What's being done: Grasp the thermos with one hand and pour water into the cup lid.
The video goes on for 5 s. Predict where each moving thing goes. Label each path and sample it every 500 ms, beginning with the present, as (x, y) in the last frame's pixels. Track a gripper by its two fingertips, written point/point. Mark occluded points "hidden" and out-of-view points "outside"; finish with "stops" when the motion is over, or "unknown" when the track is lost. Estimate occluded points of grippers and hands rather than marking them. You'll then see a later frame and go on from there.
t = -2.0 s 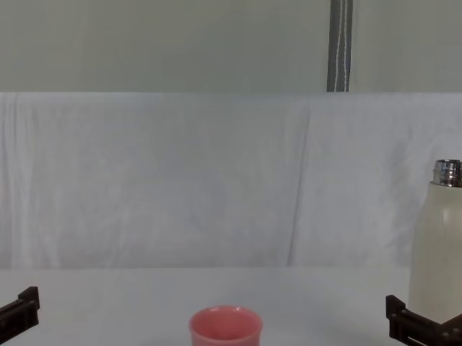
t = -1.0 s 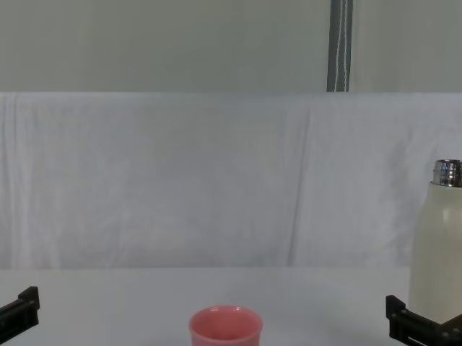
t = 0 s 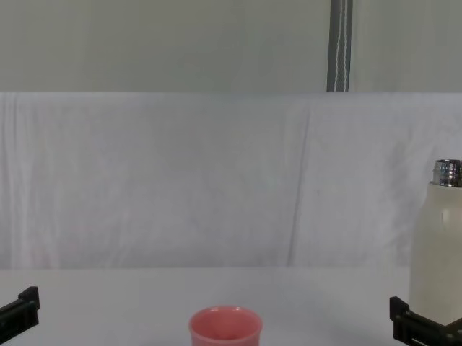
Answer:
robot's right gripper: (391, 297)/outside (399, 315)/outside (408, 312)/outside (411, 297)/outside (422, 286)/outside (425, 283)/outside (421, 280)/outside (415, 276)/outside (408, 273)/outside (401, 268)/(461, 266) (401, 268)/(461, 266)

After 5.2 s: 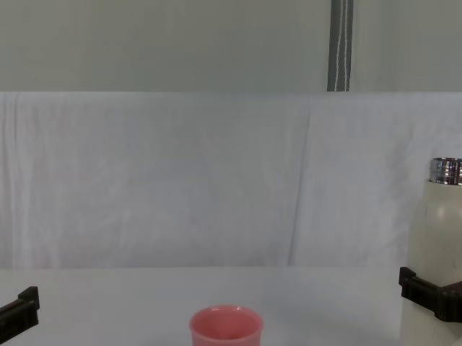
cream thermos bottle: (439, 265) (446, 254) (441, 232) (414, 232) (380, 250) (345, 267) (338, 276) (338, 279) stops
robot's right gripper: (402, 268)/(460, 266) (410, 260)/outside (407, 236)/outside (376, 232)/(430, 198) (338, 273)/(379, 221) (325, 295)/(355, 236) (323, 308)/(343, 244) (321, 306)/(338, 241) (322, 308)/(336, 242) stops

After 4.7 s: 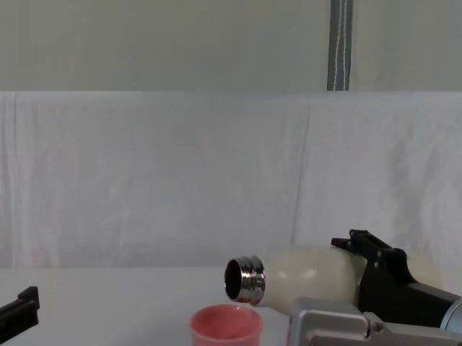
cream thermos bottle: (337, 281) (336, 280) (339, 274) (342, 268) (344, 262) (343, 259) (343, 256) (342, 253) (340, 250) (339, 247) (338, 243)
robot's right gripper: (324, 308)/(334, 242) (324, 307)/(332, 241) (327, 306)/(332, 241) (331, 298)/(336, 233) (332, 288)/(337, 223) (332, 283)/(336, 219) (332, 281)/(337, 216) (331, 277)/(336, 213) (329, 275)/(334, 210) (328, 272)/(332, 208) (327, 268)/(331, 203)

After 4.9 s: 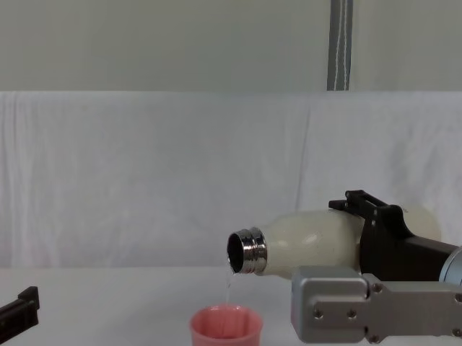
cream thermos bottle: (338, 244) (339, 240) (339, 239) (339, 238) (341, 233) (362, 218) (383, 202) (410, 206) (433, 235) (439, 254) (441, 262)
robot's right gripper: (327, 269)/(331, 204) (328, 266)/(332, 201) (329, 264)/(333, 199) (327, 265)/(332, 200) (320, 262)/(339, 199) (320, 233)/(359, 181) (333, 211)/(382, 173) (375, 205)/(430, 191) (395, 236)/(450, 229) (403, 255)/(459, 248) (405, 264)/(461, 258)

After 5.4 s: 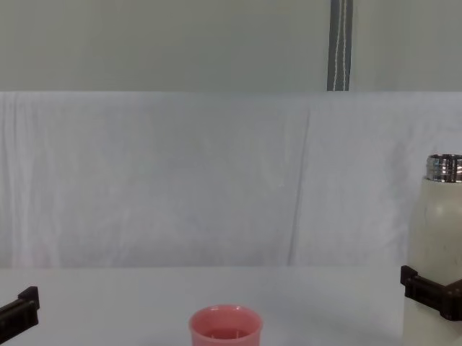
robot's right gripper: (402, 266)/(458, 259) (400, 265)/(456, 259) (400, 265)/(456, 259) (400, 265)/(458, 258) (401, 266)/(459, 259) (403, 264)/outside (409, 265)/outside (412, 267)/outside (412, 268)/outside (414, 272)/outside (424, 278)/outside

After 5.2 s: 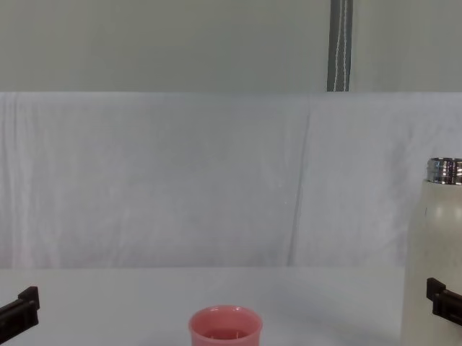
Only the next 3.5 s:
robot's right gripper: (428, 278)/outside (426, 291)/outside (404, 313)/outside (377, 331)/(441, 317) (358, 331)/(420, 316) (356, 334)/(418, 321) stops

